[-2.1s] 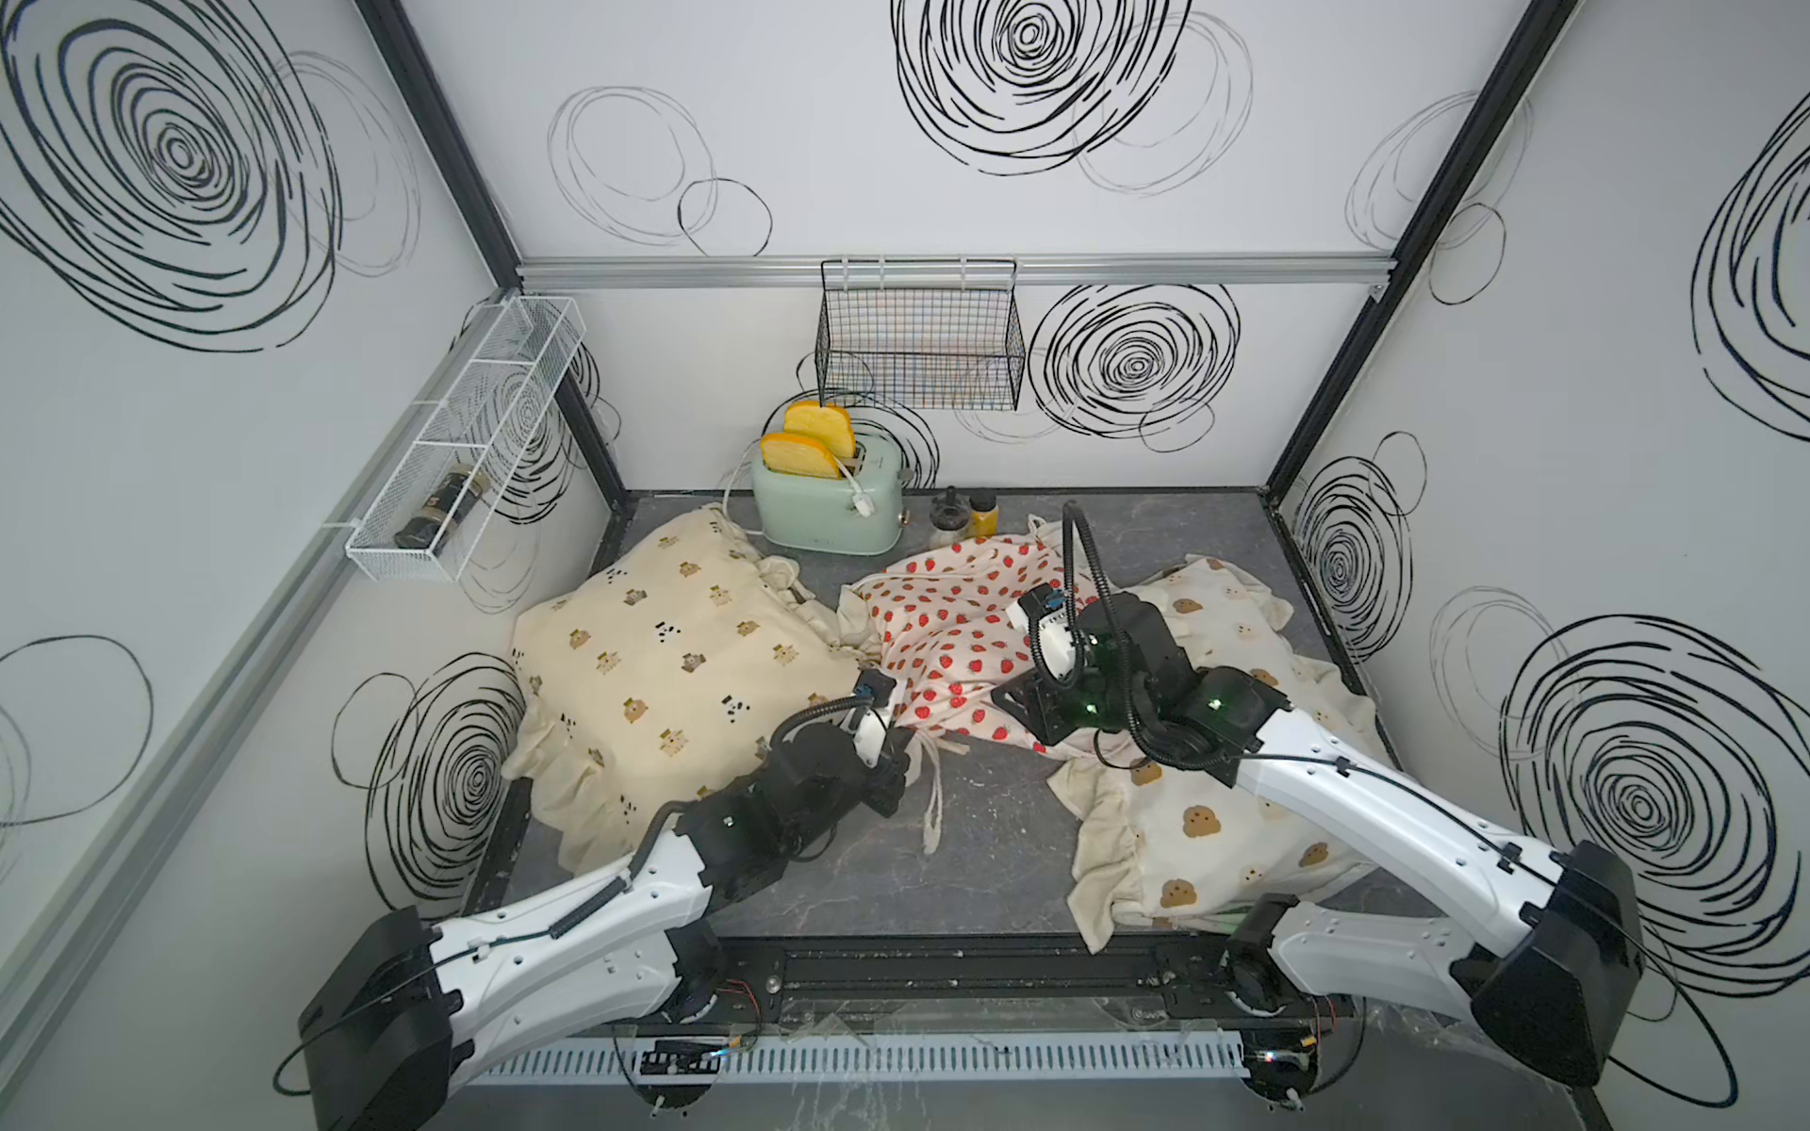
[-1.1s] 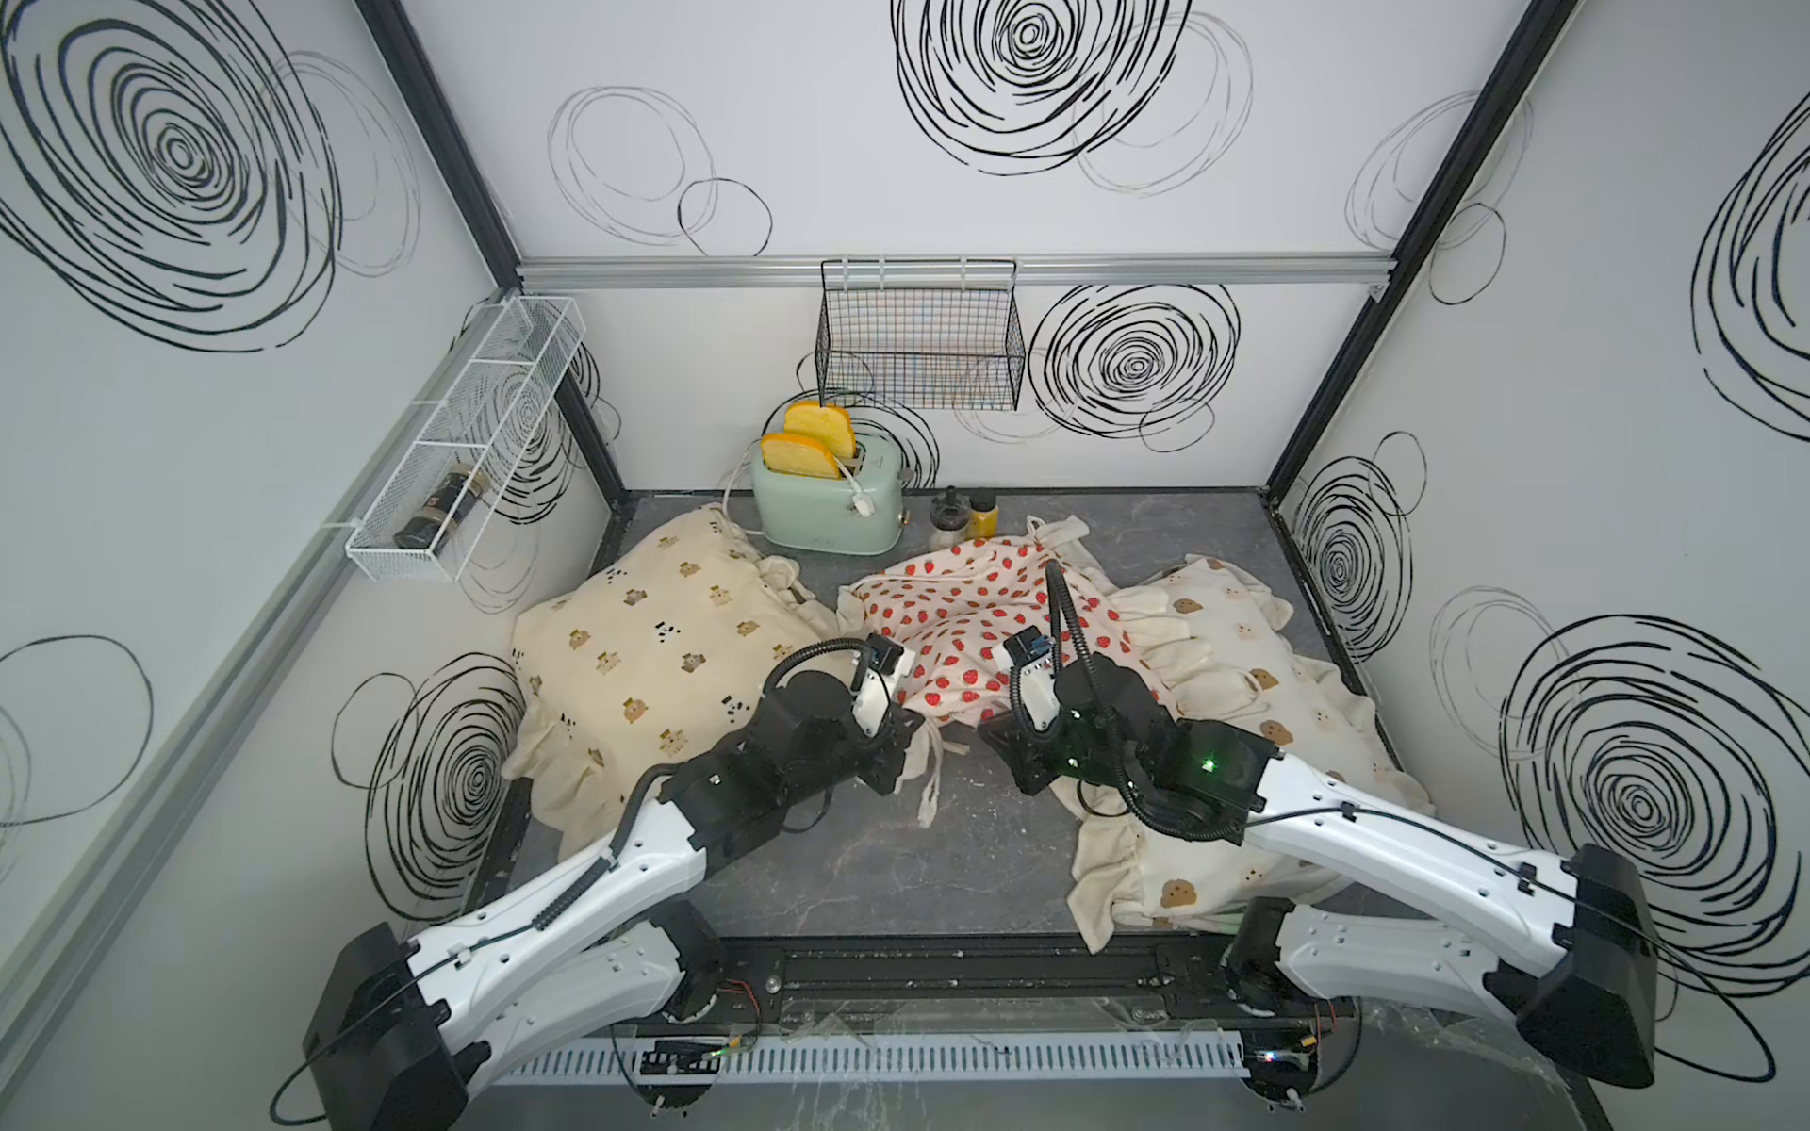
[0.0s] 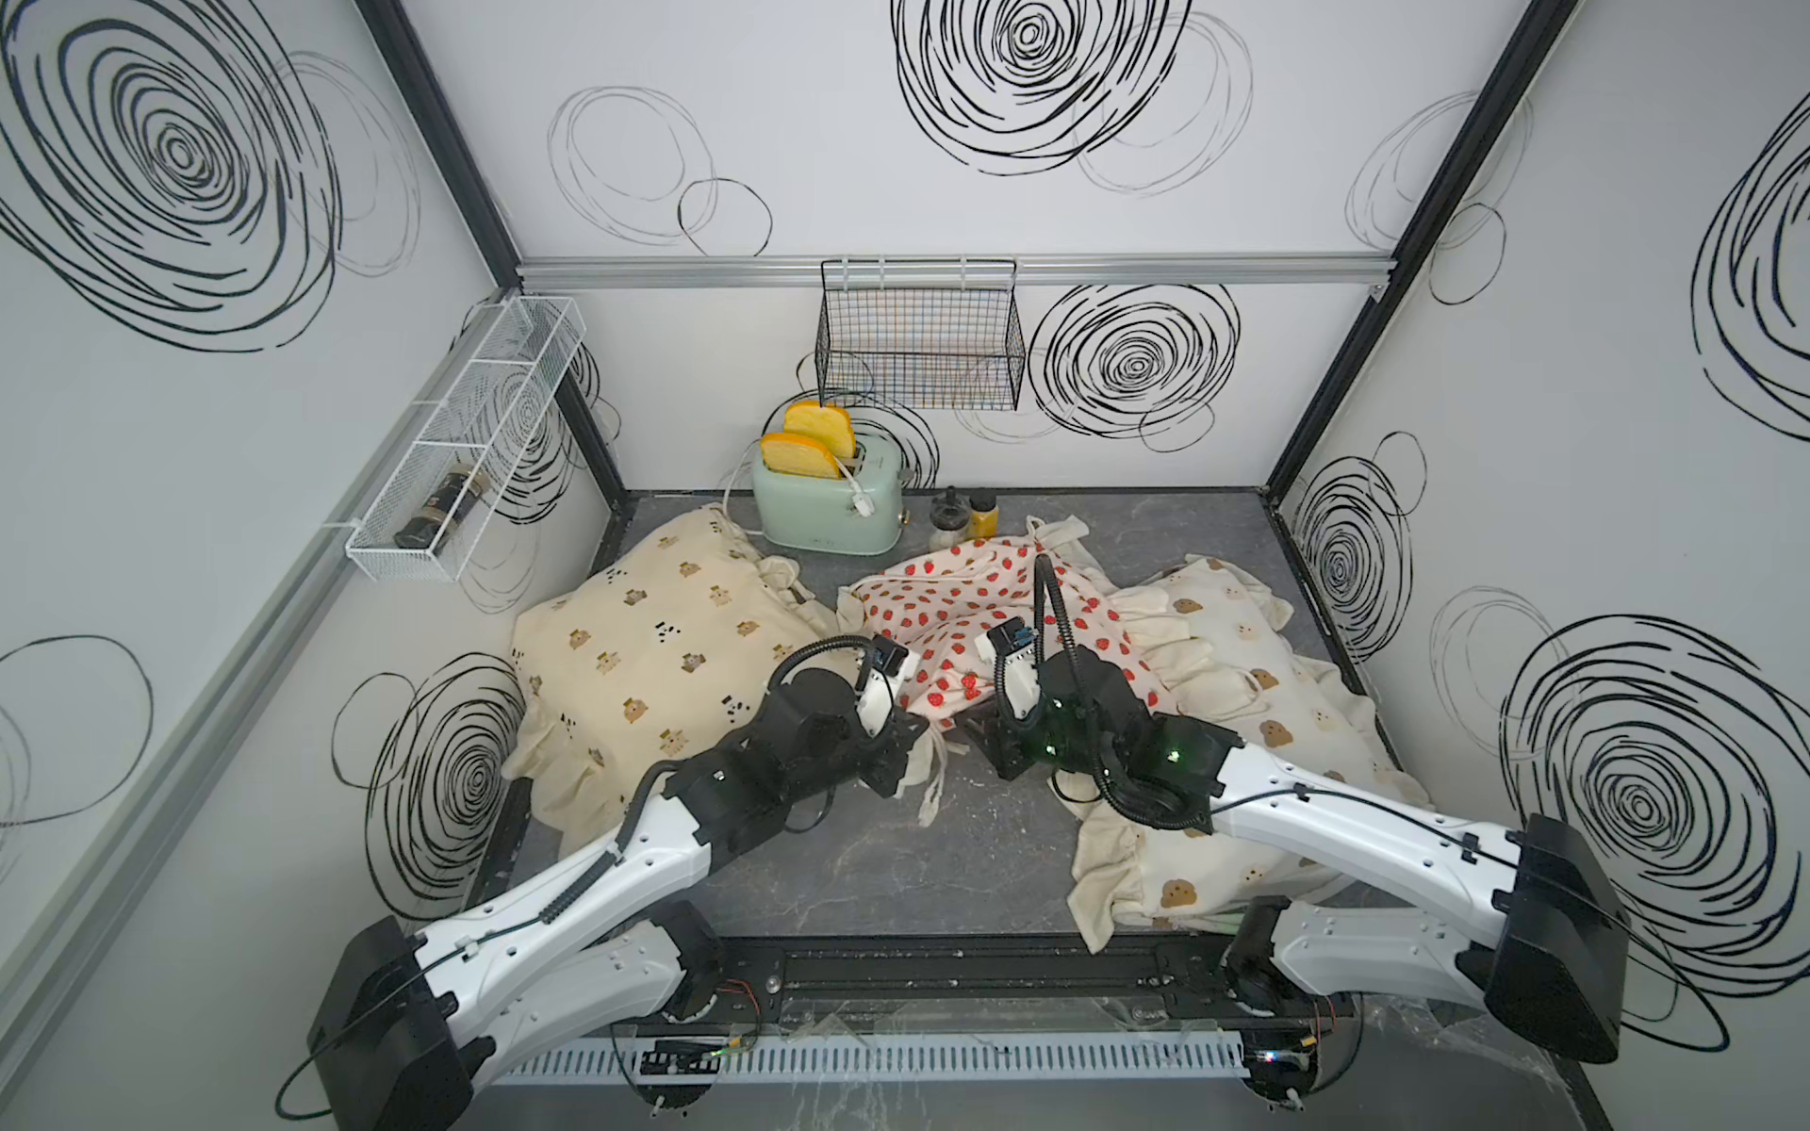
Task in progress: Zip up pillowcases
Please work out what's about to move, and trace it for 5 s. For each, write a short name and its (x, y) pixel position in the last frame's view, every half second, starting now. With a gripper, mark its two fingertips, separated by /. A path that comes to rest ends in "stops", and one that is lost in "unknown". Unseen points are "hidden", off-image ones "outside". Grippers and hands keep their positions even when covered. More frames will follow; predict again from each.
left gripper: (925, 718)/(919, 724) (927, 718)/(921, 724) (924, 713)/(919, 719) (917, 708)/(911, 714) (894, 692)/(891, 698) (865, 674)/(863, 680) (851, 655)/(848, 661) (868, 634)/(866, 641) (895, 612)/(895, 621) (918, 591)/(918, 599) (932, 595)/(930, 605)
right gripper: (956, 713)/(959, 721) (956, 706)/(957, 715) (964, 706)/(964, 714) (989, 710)/(989, 719) (1025, 715)/(1025, 723) (1073, 711)/(1073, 720) (1114, 693)/(1114, 702) (1137, 672)/(1141, 687) (1121, 668)/(1144, 711) (1039, 672)/(1066, 720) (1023, 646)/(1049, 698)

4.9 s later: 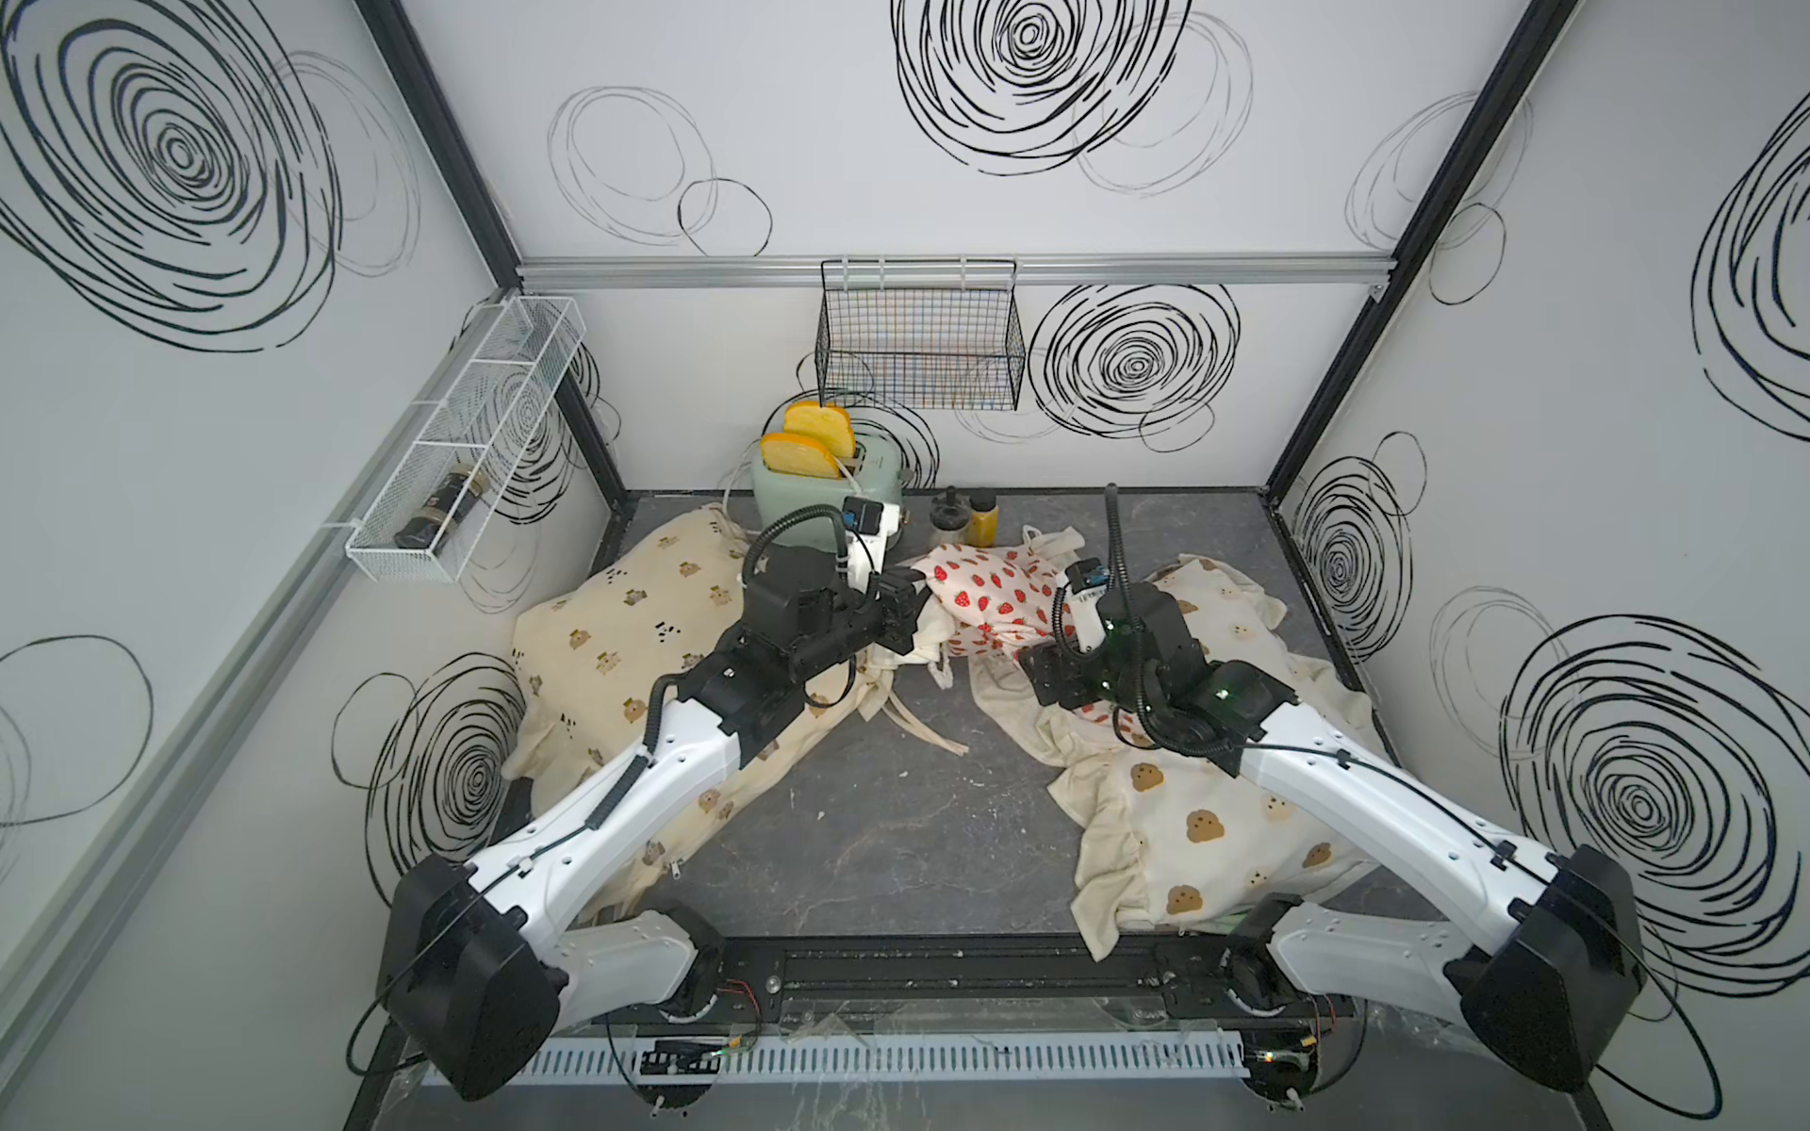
red strawberry-print pillow: (1013, 614) (987, 619) (967, 616) (988, 582) (978, 549) (861, 541) (795, 601) (769, 628) (766, 654) (760, 676) (756, 673)
left gripper: (928, 582)/(928, 591) (950, 647)/(942, 662) (970, 696)/(956, 713) (965, 619)/(959, 632) (940, 545)/(941, 557) (838, 512)/(844, 528) (759, 585)/(778, 607) (717, 600)/(744, 642) (695, 569)/(719, 640) (778, 571)/(784, 640) (972, 654)/(964, 711)
right gripper: (1015, 653)/(1044, 704) (1052, 619)/(1069, 673) (1049, 602)/(1069, 650) (1040, 574)/(1066, 627) (1015, 554)/(1048, 612) (931, 580)/(970, 639) (864, 655)/(901, 698) (846, 674)/(886, 713) (858, 671)/(902, 712) (932, 653)/(976, 701) (1074, 631)/(1105, 681)

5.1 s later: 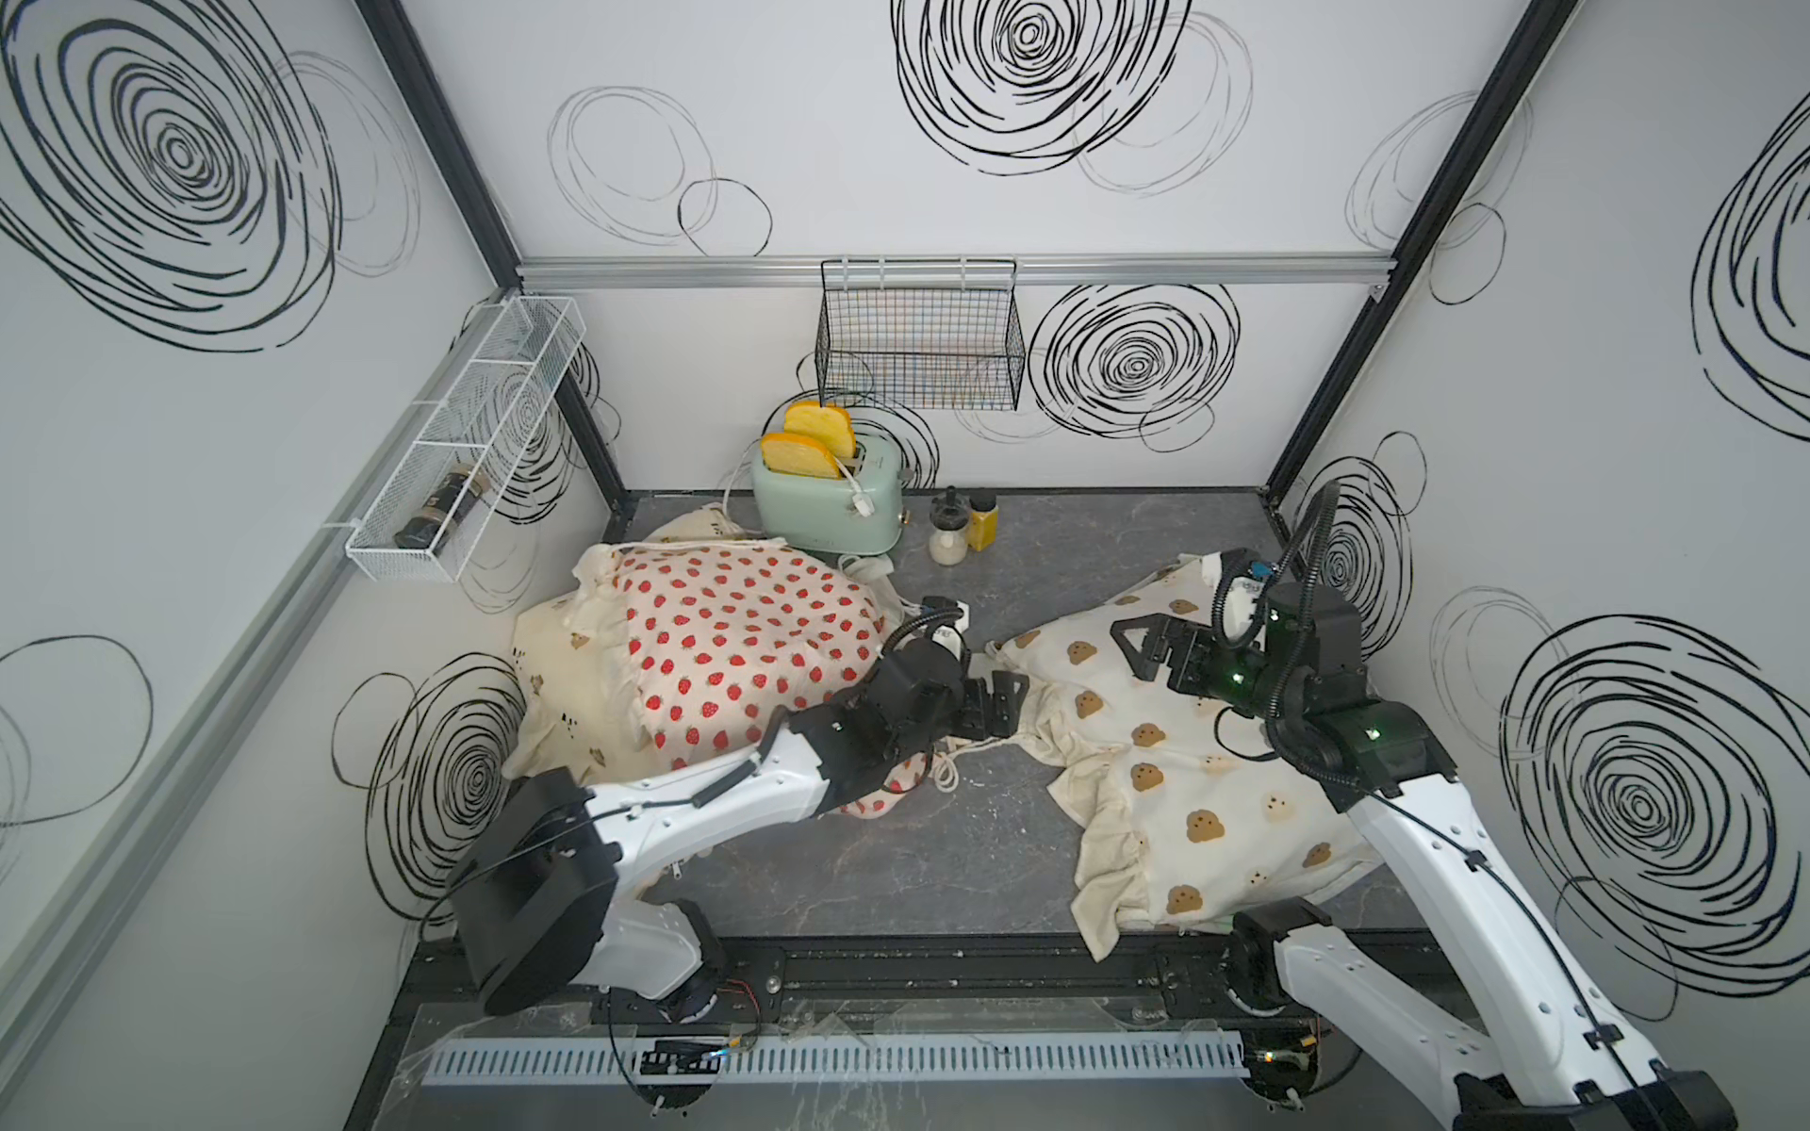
white pillow with brown bear print: (1210, 744) (1210, 744) (1210, 744) (1204, 733) (1148, 692) (1032, 637) (1009, 639) (995, 645) stops
left gripper: (1024, 676)/(1013, 729) (1091, 693)/(1088, 749) (1126, 701)/(1117, 741) (1113, 675)/(1111, 691) (1061, 597)/(1062, 613) (982, 537)/(985, 557) (945, 535)/(947, 559) (946, 551)/(934, 600) (933, 677)/(913, 734) (954, 753)/(931, 807) (956, 760)/(936, 807)
right gripper: (1112, 625)/(1140, 676) (1126, 628)/(1159, 681) (1126, 628)/(1159, 681) (1126, 626)/(1160, 680) (1115, 627)/(1150, 680) (1071, 647)/(1108, 695) (1046, 668)/(1085, 713) (1040, 684)/(1077, 724) (1024, 720)/(1063, 762) (1015, 751)/(1051, 792) (998, 778)/(1035, 823)

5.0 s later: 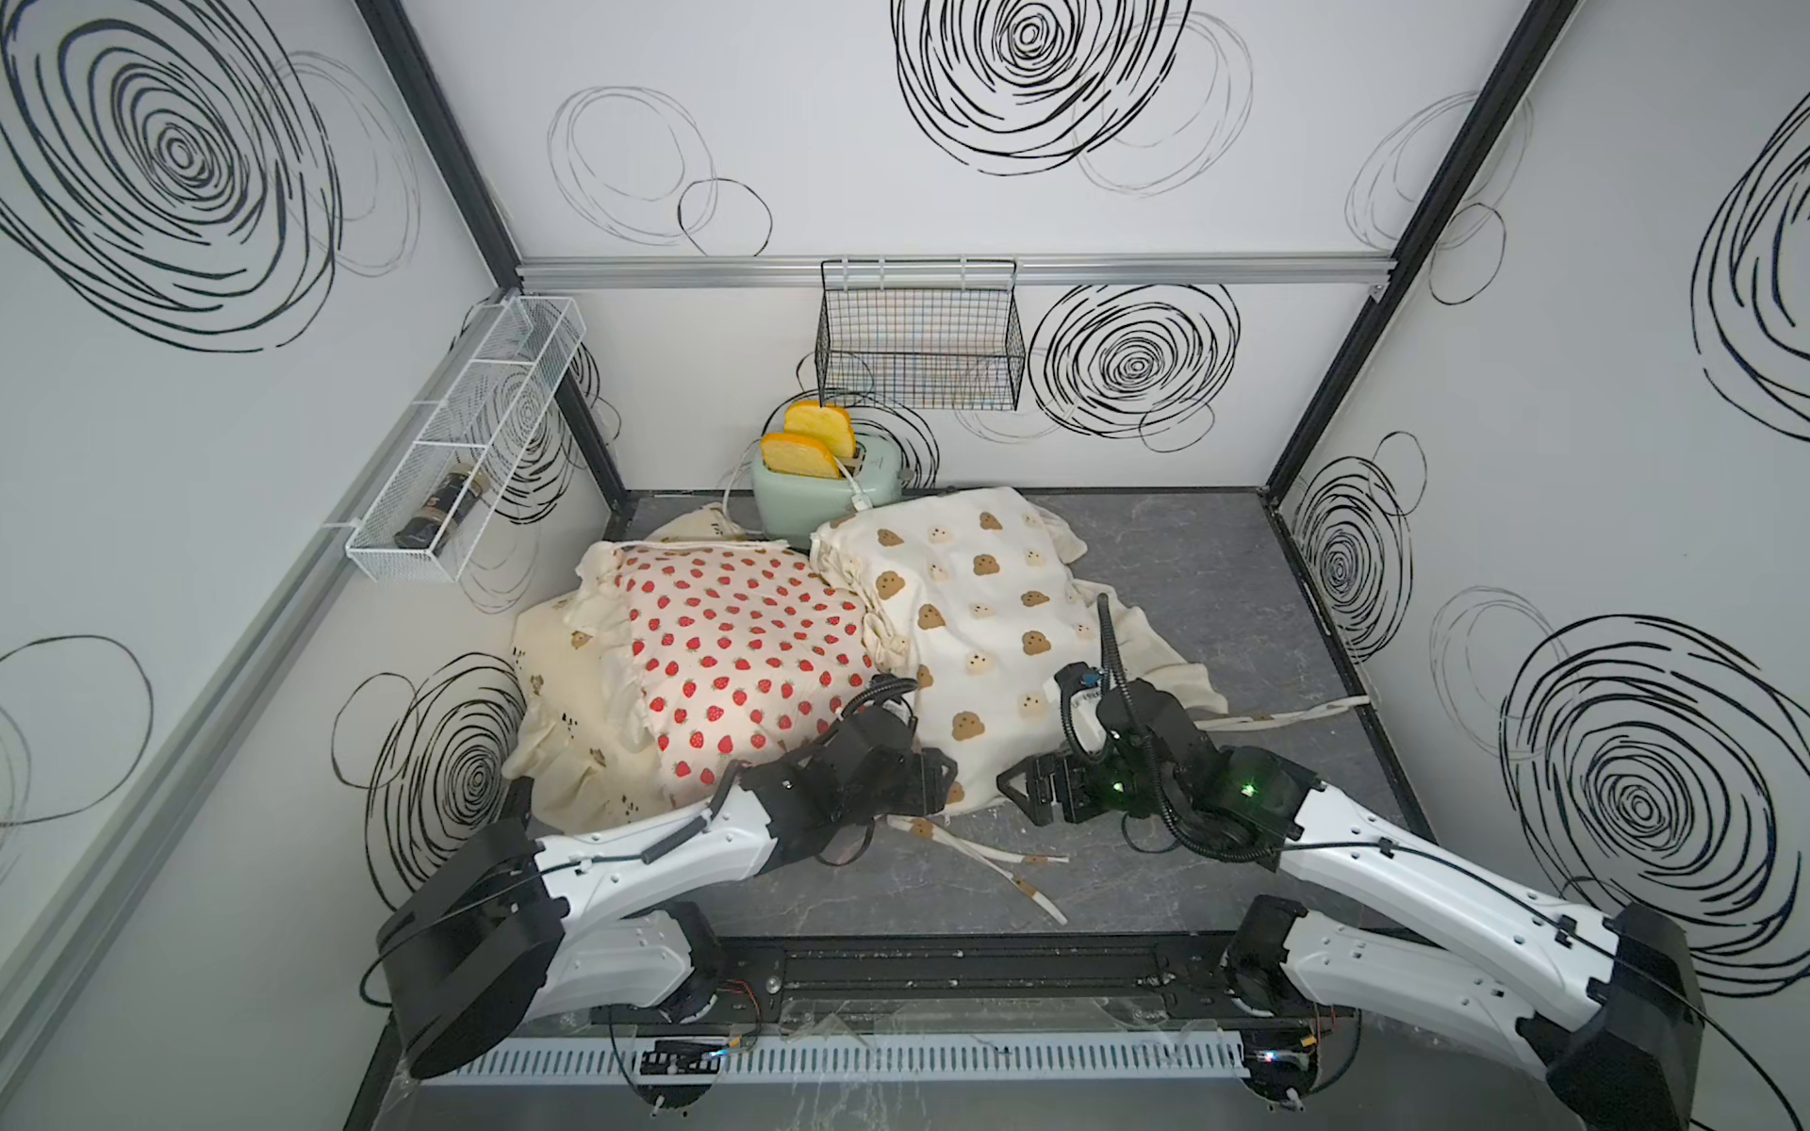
left gripper: (956, 761)/(936, 809) (953, 746)/(942, 778) (953, 718)/(950, 727) (957, 716)/(954, 725) (961, 715)/(958, 724) (961, 715)/(959, 724) (961, 715)/(959, 724) (959, 713)/(956, 721) (959, 715)/(956, 723) (956, 740)/(954, 748) (955, 741)/(952, 750)
right gripper: (998, 778)/(1035, 823) (993, 783)/(1032, 831) (970, 820)/(1007, 868) (964, 799)/(984, 821) (958, 786)/(968, 796) (956, 779)/(962, 786) (958, 774)/(963, 779) stops

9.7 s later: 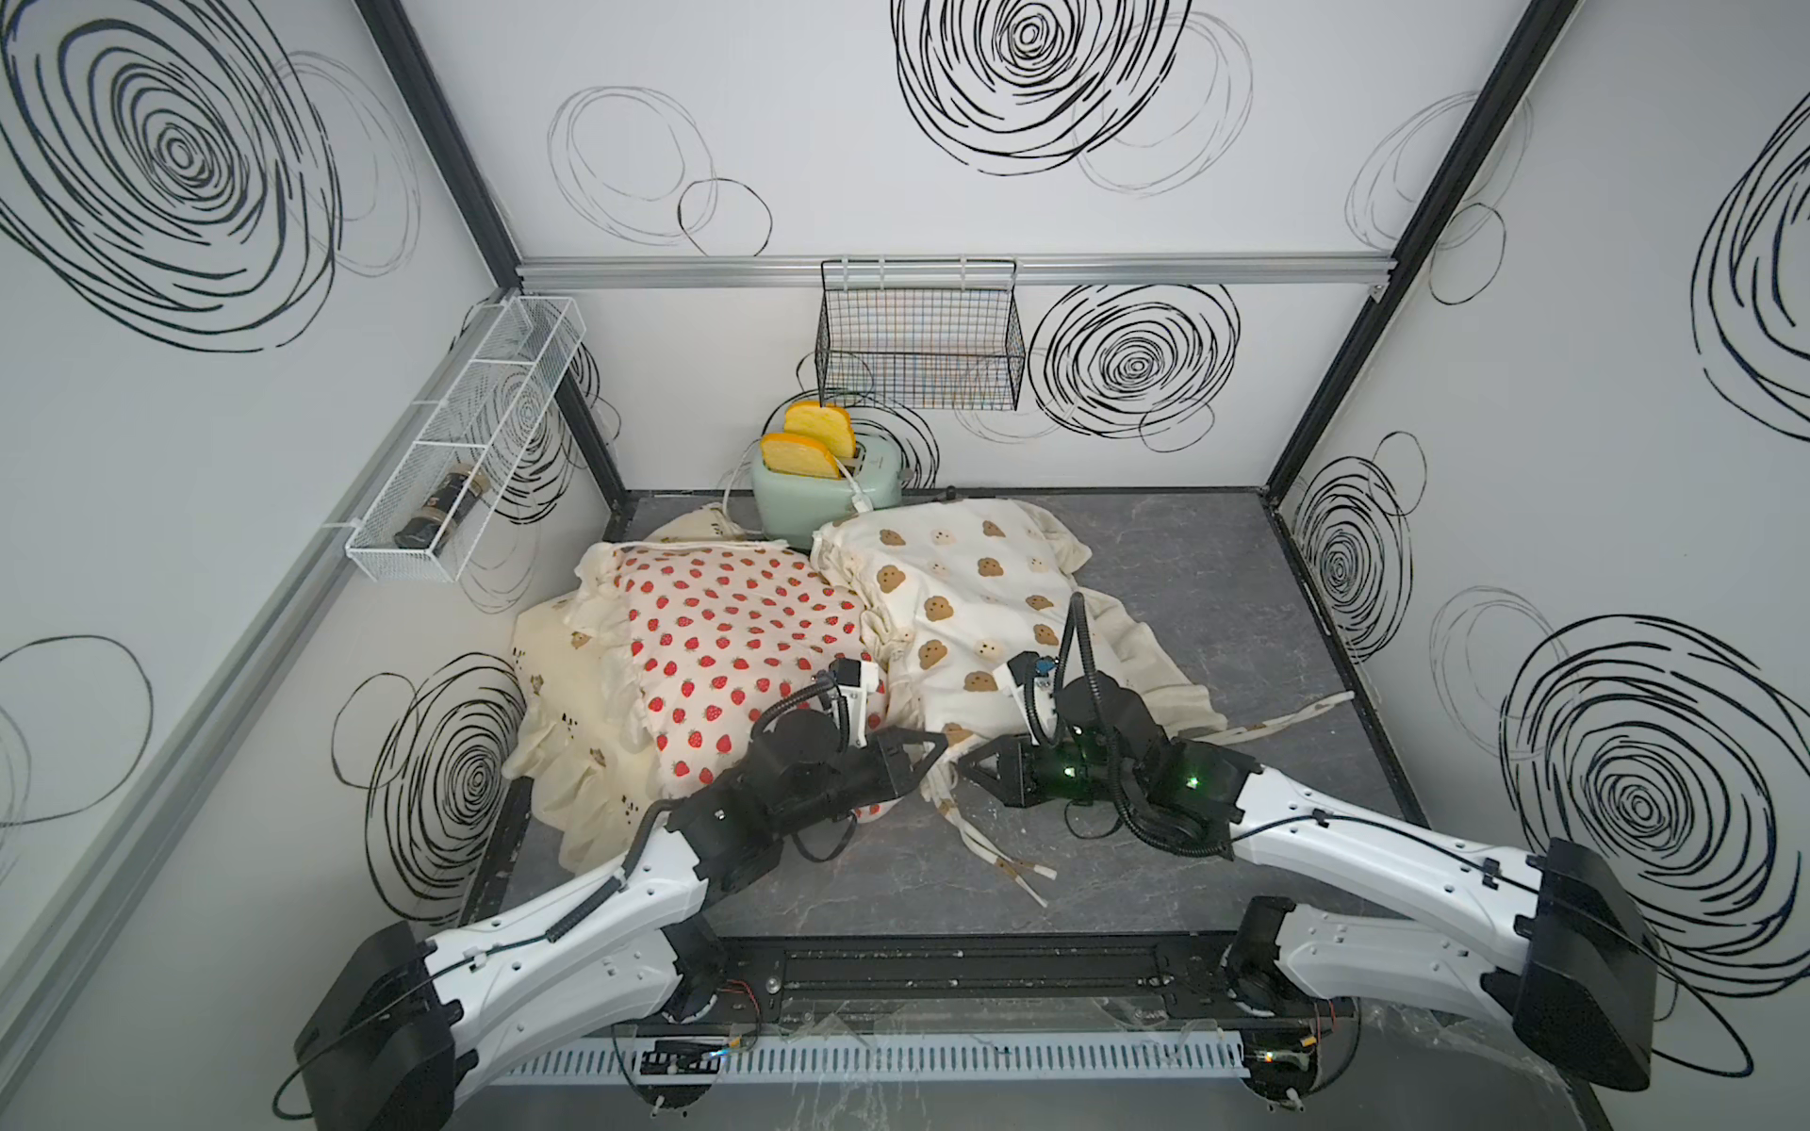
left gripper: (947, 735)/(945, 744) (947, 738)/(945, 746) (935, 730)/(933, 738) (915, 718)/(912, 726) (892, 696)/(890, 704) (868, 669)/(865, 678) (839, 647)/(836, 656) (820, 642)/(817, 650) (844, 644)/(841, 652) (860, 645)/(857, 653) (860, 645)/(857, 653)
right gripper: (956, 761)/(961, 769) (961, 761)/(967, 769) (978, 755)/(982, 763) (997, 756)/(1000, 765) (1021, 752)/(1024, 761) (1045, 747)/(1048, 756) (1066, 751)/(1069, 760) (1085, 753)/(1088, 762) (1094, 754)/(1098, 765) (1089, 773)/(1095, 784) (1076, 800)/(1084, 811)

